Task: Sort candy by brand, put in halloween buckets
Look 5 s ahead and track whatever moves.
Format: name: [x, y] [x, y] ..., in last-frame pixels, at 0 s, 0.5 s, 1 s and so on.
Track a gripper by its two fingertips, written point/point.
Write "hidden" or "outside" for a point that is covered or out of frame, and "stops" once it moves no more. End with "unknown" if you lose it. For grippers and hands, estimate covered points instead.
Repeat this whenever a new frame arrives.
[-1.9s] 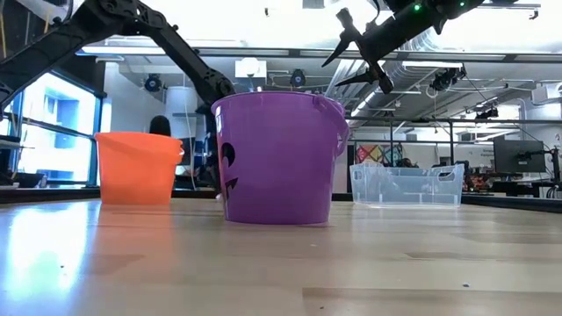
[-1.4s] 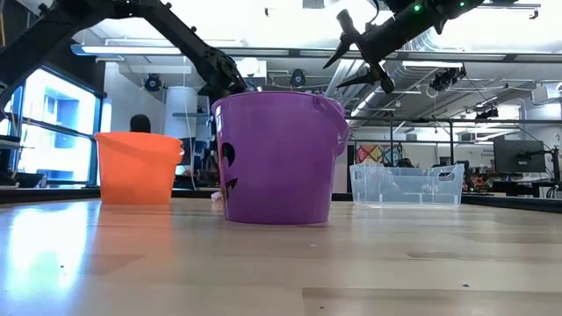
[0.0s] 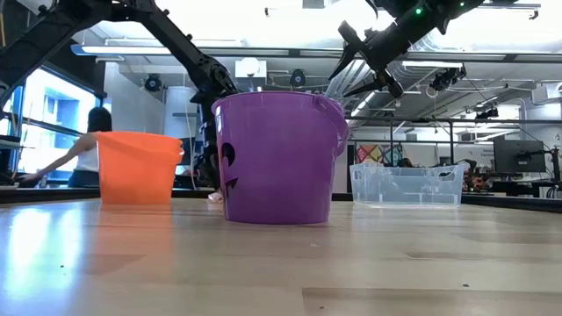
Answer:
small pink wrapped candy: [216, 197] [216, 197] [216, 156] [189, 112] [150, 109] hidden hidden hidden hidden hidden hidden
robot's left gripper: [220, 192]/[226, 189] [213, 200]/[218, 198] [225, 173]/[225, 173] [190, 102]/[190, 102] [138, 120]/[142, 118] [165, 82]/[174, 61] outside outside outside outside [146, 73]/[147, 73]
robot's right gripper: [329, 79]/[343, 94] [329, 79]/[343, 94] [330, 80]/[344, 95] [331, 78]/[345, 93] [325, 69]/[337, 87] [356, 48]/[366, 66] [355, 42]/[365, 62] [351, 52]/[363, 71] [344, 71]/[357, 88] stops

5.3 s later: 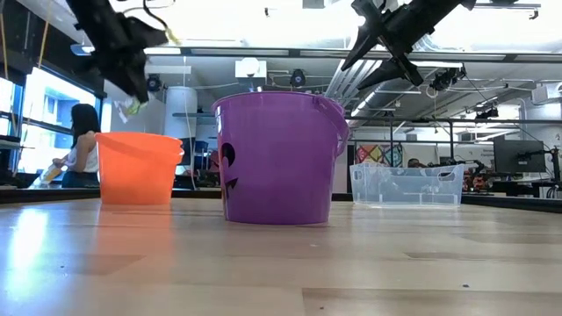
teal wrapped candy: hidden hidden hidden hidden hidden hidden hidden hidden [488, 60] [330, 52] [205, 66]
robot's left gripper: [145, 103]/[147, 102] [147, 122]/[159, 120] [160, 93]/[170, 83] [164, 100]/[174, 92] [164, 103]/[174, 95] [165, 103]/[175, 95] [165, 104]/[175, 96] [165, 103]/[175, 96] [165, 103]/[175, 96] [217, 14]/outside outside
robot's right gripper: [342, 71]/[357, 88] [345, 75]/[360, 91] [419, 80]/[436, 103] outside outside outside outside outside [532, 76]/[532, 76] [312, 53]/[312, 53] [217, 74]/[217, 74]

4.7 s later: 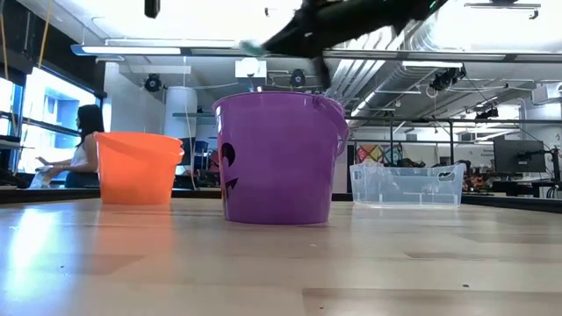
teal wrapped candy: [251, 48] [175, 77] [138, 112] hidden hidden hidden hidden hidden hidden hidden hidden
robot's left gripper: outside outside outside outside outside [198, 3]/outside outside outside outside outside outside
robot's right gripper: [261, 51]/[261, 51] [190, 78]/[190, 78] [156, 107]/[156, 107] [159, 100]/[174, 112] [245, 137]/[253, 142] [348, 70]/[357, 84] [376, 81]/[388, 99] [370, 80]/[381, 98] stops

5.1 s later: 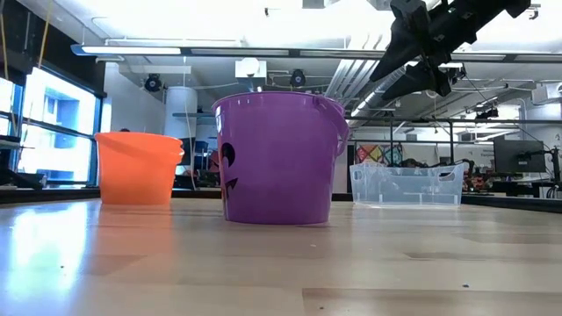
robot's left gripper: outside outside outside outside [154, 89]/[154, 89] [143, 125]/[144, 125] [150, 109]/[161, 103] [205, 62]/[213, 49] [229, 77]/[238, 64] [235, 71]/[241, 58] [236, 71]/[242, 57]
robot's right gripper: [371, 82]/[382, 99] [372, 84]/[383, 101] [372, 84]/[383, 101] [372, 84]/[384, 101] [361, 70]/[374, 91] [351, 50]/[363, 72] [350, 50]/[362, 72] [352, 37]/[359, 64] outside outside outside

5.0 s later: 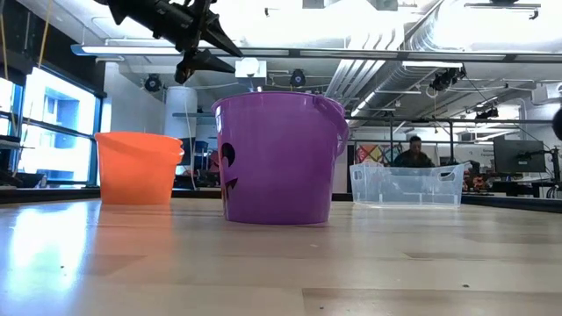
red candy in clear wrapper: hidden hidden hidden hidden [334, 50] [204, 69] [149, 104] hidden hidden hidden hidden
robot's left gripper: [236, 71]/[242, 57] [236, 70]/[242, 57] [236, 71]/[242, 57] [235, 71]/[241, 58] [243, 36]/[247, 20] outside outside outside outside outside [222, 92]/[231, 83]
robot's right gripper: outside outside outside outside [338, 59]/[338, 59] [213, 63]/[213, 63] [162, 95]/[162, 95] [153, 109]/[165, 119] [170, 109]/[185, 121] [254, 112]/[265, 115] [325, 112]/[336, 117]

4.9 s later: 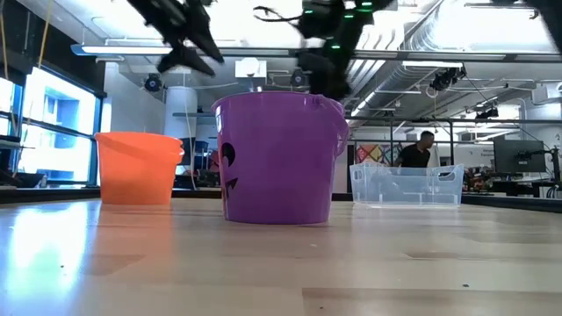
robot's left gripper: [215, 74]/[222, 63] [233, 161]/[244, 159] [229, 187]/[240, 186] [229, 199]/[240, 199] [252, 141]/[253, 141] [261, 68]/[261, 67] [271, 98]/[270, 85] [239, 64]/[230, 20] [228, 9]/outside [6, 56]/[11, 19] outside
robot's right gripper: [309, 115]/[318, 119] [371, 107]/[386, 118] [374, 116]/[389, 128] [367, 112]/[382, 125] [351, 71]/[364, 83] [355, 63]/[363, 73] [355, 31]/[363, 51] [441, 30]/[451, 57] [479, 44]/[480, 72] [438, 54]/[440, 75] [408, 62]/[412, 80]

